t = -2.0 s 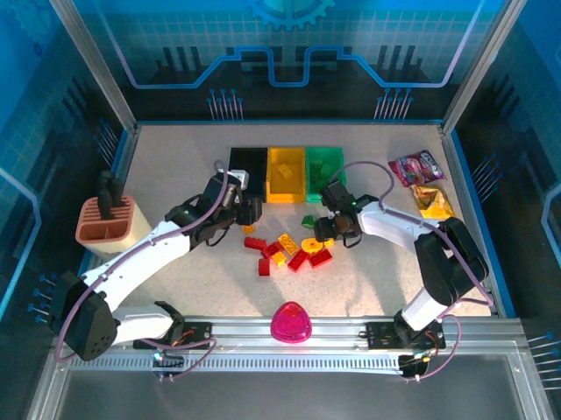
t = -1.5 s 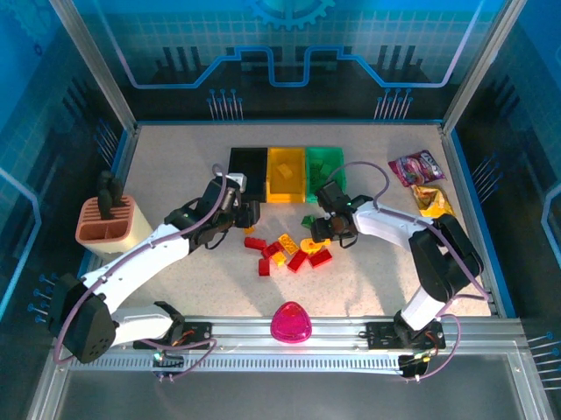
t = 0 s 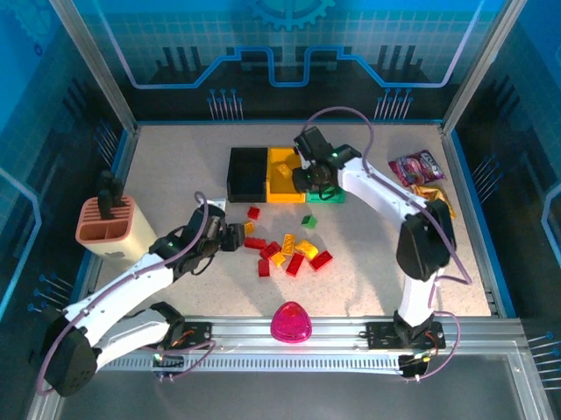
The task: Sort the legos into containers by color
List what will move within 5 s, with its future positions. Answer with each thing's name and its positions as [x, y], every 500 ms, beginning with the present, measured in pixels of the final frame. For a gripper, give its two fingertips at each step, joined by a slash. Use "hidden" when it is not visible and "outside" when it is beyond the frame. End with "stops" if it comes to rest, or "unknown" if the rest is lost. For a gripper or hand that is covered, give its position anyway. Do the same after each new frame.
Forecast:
long red lego brick: [255, 243] [255, 243] [255, 243] [255, 243] hidden hidden hidden [247, 186] [246, 181] stops
robot's left gripper: [225, 230]/[240, 230] [220, 244]/[237, 243] [226, 251]/[245, 250] [240, 241]/[260, 239] [245, 241]/[267, 241] [246, 240]/[264, 241] [233, 203]/[251, 201] [234, 171]/[254, 168] [223, 173]/[247, 169] [210, 216]/[233, 211] [203, 239]/[224, 232]
robot's right gripper: [300, 184]/[310, 182] [280, 175]/[305, 167] [293, 194]/[319, 188] [299, 211]/[324, 205] [302, 212]/[327, 208] [305, 212]/[330, 209] [309, 220]/[333, 217] [312, 219]/[336, 217] [303, 231]/[327, 224] [270, 257]/[290, 244] [261, 277]/[279, 267]

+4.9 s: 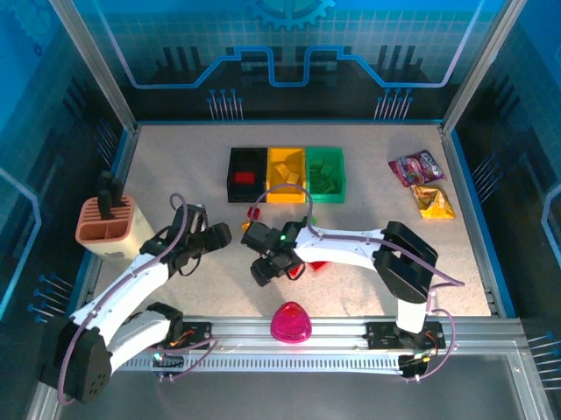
red lego brick: hidden hidden hidden hidden [255, 186] [240, 188] [240, 188] hidden hidden hidden hidden
robot's left gripper: [204, 239]/[225, 233] [201, 243]/[222, 236] [200, 240]/[221, 233] [202, 244]/[221, 237] [204, 248]/[221, 241] [212, 249]/[231, 244] [235, 239]/[256, 238] [248, 212]/[269, 215] [246, 210]/[264, 213] [245, 211]/[259, 214] [249, 211]/[257, 212]
robot's right gripper: [263, 277]/[282, 266] [258, 273]/[269, 267] [251, 255]/[259, 250] [247, 198]/[255, 194] [247, 180]/[264, 173] [251, 181]/[272, 172] [276, 199]/[298, 190] [303, 209]/[325, 204] [313, 221]/[334, 219] stops

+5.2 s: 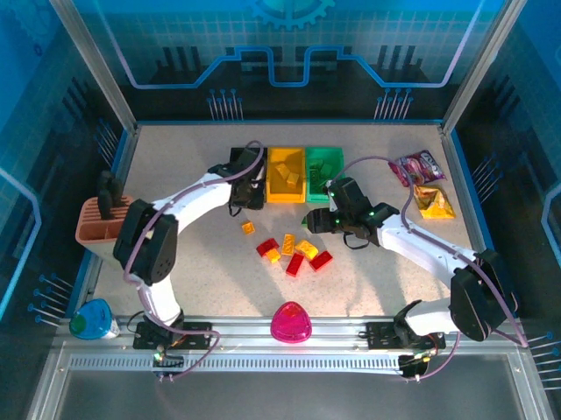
robot's left gripper: [249, 201]/[257, 203] [240, 167]/[253, 167] [231, 176]/[254, 175] [217, 230]/[237, 225] [208, 236]/[227, 231] [207, 240]/[225, 234] [205, 240]/[223, 234] stops
robot's right gripper: [312, 221]/[332, 219] [315, 225]/[334, 224] [313, 227]/[334, 223] [270, 232]/[291, 216] [264, 256]/[283, 238] [262, 260]/[281, 243] [263, 259]/[279, 245] [261, 259]/[279, 245] [262, 256]/[277, 246] [259, 251]/[273, 241] [242, 203]/[256, 195]

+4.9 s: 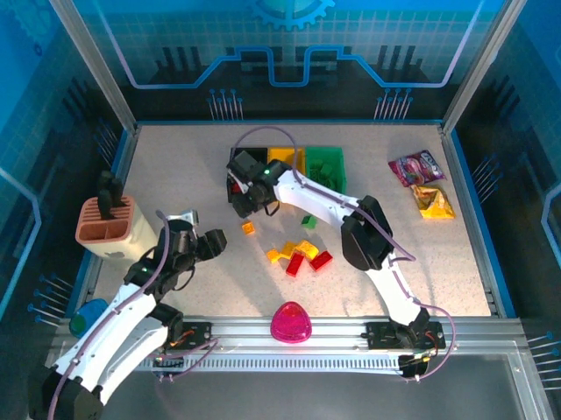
long red lego brick: hidden hidden hidden hidden [248, 175] [248, 188] [246, 192] [243, 191] [242, 191] [243, 191] hidden
red lego brick: [239, 188] hidden hidden hidden [245, 186] [248, 201] [244, 206] [239, 204] [237, 204] hidden hidden
small red lego brick: hidden hidden [253, 185] [255, 185] [257, 185] [261, 198] [257, 204] [252, 204] [251, 203] [251, 203] hidden
red lego brick: hidden hidden hidden hidden [256, 181] [259, 193] [255, 199] hidden [251, 198] [251, 198] hidden
black container: [247, 175] [249, 171] [249, 171] [250, 171] [251, 171] [253, 185] [252, 189] [247, 188] stops
yellow container: [286, 175] [288, 172] [288, 172] [289, 172] [290, 171] [290, 176] [290, 184] [286, 186] stops
robot's left gripper: [203, 241]/[221, 235] [202, 242]/[220, 237] [202, 242]/[220, 236] [204, 241]/[222, 235] [203, 241]/[220, 236] [203, 241]/[220, 236] [204, 242]/[221, 237] [206, 243]/[223, 239] [219, 244]/[237, 240] [237, 230]/[257, 226] [242, 226]/[258, 224]
robot's right gripper: [244, 210]/[258, 202] [244, 189]/[258, 181] [240, 180]/[263, 167] [261, 175]/[279, 168] [263, 179]/[276, 175] [271, 189]/[277, 187] [268, 195]/[274, 195] [264, 193]/[270, 193] [255, 192]/[278, 194] [296, 201]/[323, 200] [330, 225]/[357, 226]

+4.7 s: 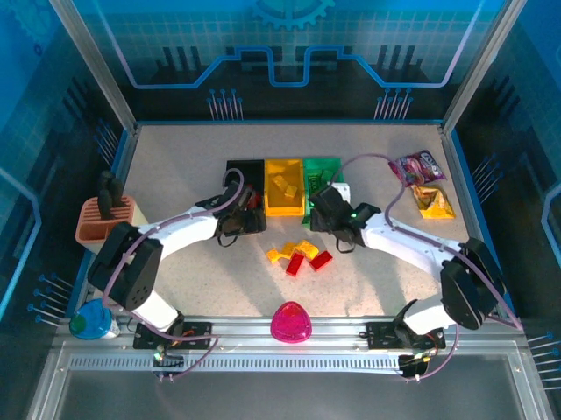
robot's left gripper: [240, 227]/[260, 224] [244, 227]/[253, 226] [253, 207]/[261, 206] [274, 177]/[289, 178] [265, 172]/[288, 172] [245, 202]/[266, 202] [234, 212]/[255, 212] [230, 227]/[250, 226] [230, 247]/[249, 246] [242, 252]/[259, 254] [281, 258]/[294, 265]
robot's right gripper: [320, 217]/[347, 217] [329, 223]/[356, 225] [329, 225]/[356, 226] [325, 237]/[350, 235] [314, 244]/[336, 237] [300, 252]/[317, 242] [303, 249]/[310, 245] [297, 220]/[304, 215] [284, 179]/[293, 175] [281, 192]/[303, 182] [309, 210]/[331, 203]

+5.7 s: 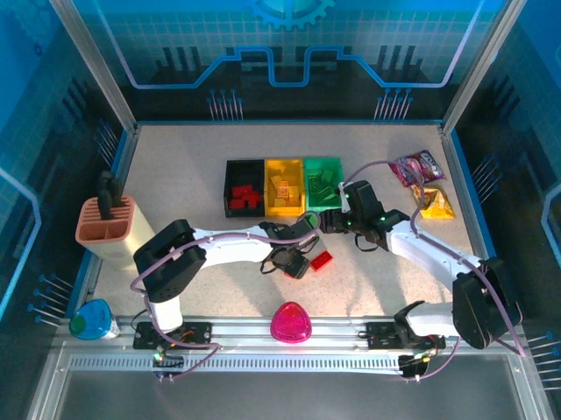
long red lego brick: [293, 266] hidden hidden hidden hidden hidden [250, 181] stops
long red lego brick: [321, 260] [321, 260] [321, 260] [321, 260] [321, 260] [321, 260] [319, 259] [313, 258] [293, 240] [268, 218] [244, 197]
robot's left gripper: [285, 260]/[299, 269] [287, 255]/[294, 261] [278, 208]/[287, 210] [274, 174]/[282, 175] [244, 173]/[257, 172] [228, 168]/[251, 166] [215, 204]/[237, 202] [211, 212]/[232, 209] [206, 230]/[226, 226] [207, 244]/[226, 240] [213, 248]/[233, 245]
robot's right gripper: [324, 219]/[346, 216] [327, 218]/[349, 215] [330, 223]/[352, 221] [335, 231]/[357, 230] [330, 240]/[352, 238] [323, 254]/[348, 251] [308, 261]/[333, 258] [310, 254]/[316, 253] [281, 210]/[286, 209] [247, 181]/[252, 179] [243, 189]/[265, 183]

